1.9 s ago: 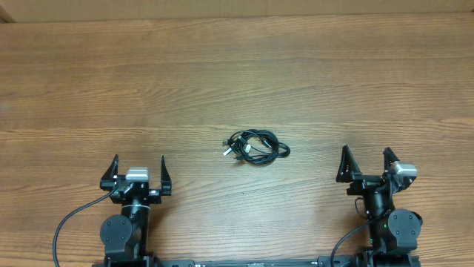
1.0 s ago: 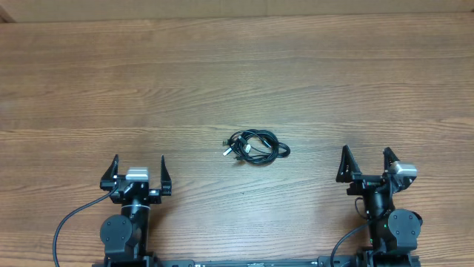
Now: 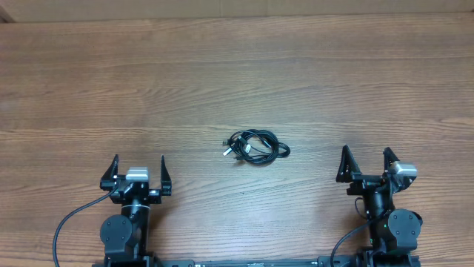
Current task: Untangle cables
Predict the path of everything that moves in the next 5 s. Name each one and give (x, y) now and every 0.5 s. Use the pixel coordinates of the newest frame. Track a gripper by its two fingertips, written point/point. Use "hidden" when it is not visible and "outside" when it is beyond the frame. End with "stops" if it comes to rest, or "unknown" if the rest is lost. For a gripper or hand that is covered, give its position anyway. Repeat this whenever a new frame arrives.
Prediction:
robot's left gripper: (120, 156)/(161, 157) (120, 156)/(161, 157) (120, 156)/(161, 157) (120, 156)/(161, 157) (120, 156)/(161, 157) (120, 156)/(161, 157) (120, 156)/(161, 157) (120, 156)/(161, 157) (118, 155)/(160, 156) (121, 148)/(166, 156) (141, 119)/(182, 134)
robot's right gripper: (348, 148)/(386, 150) (348, 148)/(386, 150) (348, 148)/(386, 150) (348, 148)/(386, 150) (348, 148)/(386, 150) (348, 148)/(386, 150) (348, 148)/(386, 150) (348, 148)/(386, 150) (344, 148)/(382, 148) (337, 153)/(375, 146) (334, 138)/(371, 137)

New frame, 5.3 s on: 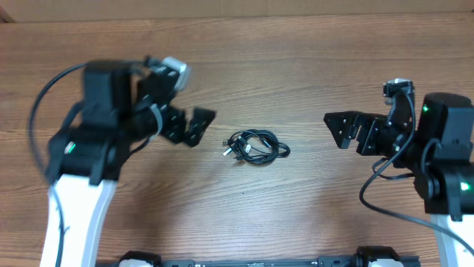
tangled black cable bundle: (256, 147) (256, 147) (256, 147) (258, 147) (260, 147) (254, 139) (236, 119) (239, 112) (240, 129) (240, 152) (240, 152)
robot's left gripper: (182, 92)/(217, 112) (264, 106)/(284, 123) (278, 141)/(299, 142) (275, 144)/(294, 141) (283, 150)/(298, 148) (279, 142)/(280, 142) (261, 114)/(261, 114) (264, 116)/(265, 116) (244, 108)/(244, 107) (233, 129)/(251, 132) (243, 127)/(256, 136)
robot's right gripper: (327, 121)/(362, 121) (325, 120)/(355, 125) (331, 119)/(363, 128) (327, 122)/(361, 132) (327, 122)/(361, 133) (328, 120)/(361, 131) (325, 119)/(356, 131) (316, 114)/(342, 123) (290, 111)/(312, 119) (296, 114)/(325, 127) (307, 118)/(338, 132)

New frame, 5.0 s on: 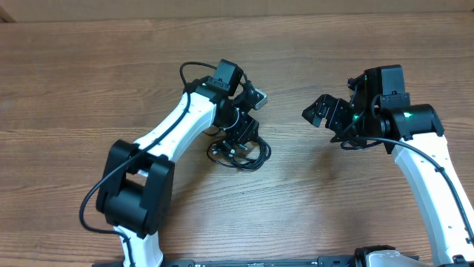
tangled black cable bundle: (240, 152) (240, 152) (242, 153) (246, 147) (247, 146) (244, 141) (245, 137) (240, 128) (236, 109) (243, 102) (250, 94)
robot's left gripper: (243, 127)/(256, 136) (246, 122)/(253, 137) (245, 135)/(249, 143) (242, 127)/(242, 127) (244, 134)/(244, 134) (236, 124)/(236, 124) (237, 124)/(237, 124) (234, 119)/(234, 119) (225, 95)/(226, 95) (241, 76)/(241, 76) (253, 76)/(253, 76)
robot's right gripper: (307, 118)/(338, 132) (308, 118)/(339, 133) (308, 118)/(338, 133) (306, 117)/(332, 126) (282, 120)/(299, 115) (268, 132)/(277, 123) (267, 118)/(272, 115) (314, 124)/(316, 124) (283, 92)/(297, 94) (262, 93)/(274, 98) (256, 91)/(266, 97)

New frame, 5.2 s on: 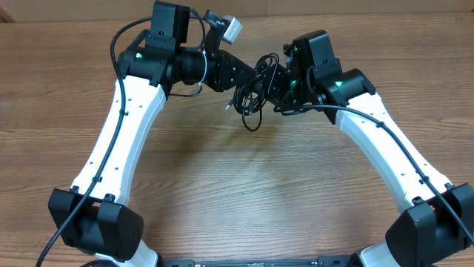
tangled black cable bundle: (253, 91) (248, 94) (247, 99) (254, 95) (259, 88) (251, 98) (241, 113) (243, 113) (253, 107) (250, 103) (256, 102)
robot's left gripper: (254, 73)/(254, 73) (246, 62)/(246, 62) (241, 76)/(241, 76) (242, 64)/(242, 63) (241, 63)/(241, 63) (232, 85)/(233, 85) (235, 91)/(235, 91) (237, 88)/(237, 88) (224, 95)/(236, 93) (229, 100)/(239, 104) (255, 110)/(259, 113)
robot's right gripper: (255, 89)/(264, 94) (265, 100)/(267, 101) (274, 92)/(283, 96) (262, 102)/(276, 106) (278, 114)/(291, 118) (298, 114)/(313, 118) (256, 98)/(270, 99) (243, 98)/(256, 100) (263, 97)/(263, 97) (261, 91)/(261, 91) (260, 93)/(260, 93)

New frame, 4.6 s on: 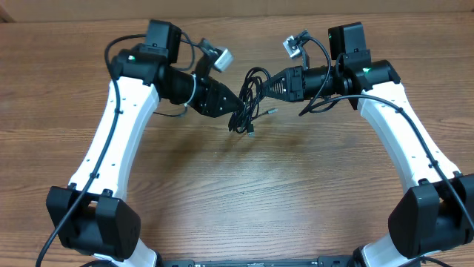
tangled black cable bundle: (249, 102) (258, 102) (274, 115) (270, 112) (280, 121) (267, 122) (267, 122) (267, 122) (263, 116) (253, 102) (248, 102)
robot's left gripper: (235, 101)/(243, 106) (258, 111)/(261, 113) (239, 107)/(239, 107) (223, 94)/(223, 94) (197, 78)/(198, 78) (225, 89)/(227, 89) (240, 112)/(249, 112) (239, 115)/(253, 116) (245, 118)/(245, 118) (245, 89)/(246, 90) (238, 87)/(238, 87)
robot's right gripper: (260, 91)/(260, 91) (261, 92)/(261, 92) (320, 116)/(320, 116) (320, 116)/(320, 116) (301, 125)/(306, 127) (294, 123)/(321, 131) (313, 117)/(341, 128) (313, 118)/(342, 129) (313, 118)/(341, 128) (296, 109)/(319, 113) (271, 112)/(295, 108)

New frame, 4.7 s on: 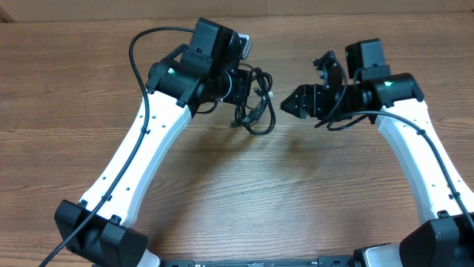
tangled black cable bundle: (254, 100) (245, 103) (238, 104) (236, 98) (235, 92) (241, 97) (255, 98) (265, 108) (267, 131) (265, 148) (259, 156)
robot's left gripper: (246, 87)/(246, 87) (231, 84)/(231, 84) (223, 80)/(223, 80) (221, 75)/(221, 75) (227, 74)/(227, 74) (210, 90)/(211, 90) (214, 82)/(214, 82) (220, 71)/(220, 71) (217, 74)/(217, 74) (208, 97)/(223, 99) (240, 108)/(255, 113)
robot's right gripper: (284, 109)/(306, 111) (269, 111)/(293, 107) (246, 118)/(265, 112) (246, 110)/(257, 104) (246, 105)/(249, 102) (256, 118)/(256, 118) (315, 107)/(315, 107) (334, 128)/(334, 128) (329, 149)/(329, 149) (315, 147)/(315, 147) (335, 144)/(336, 144)

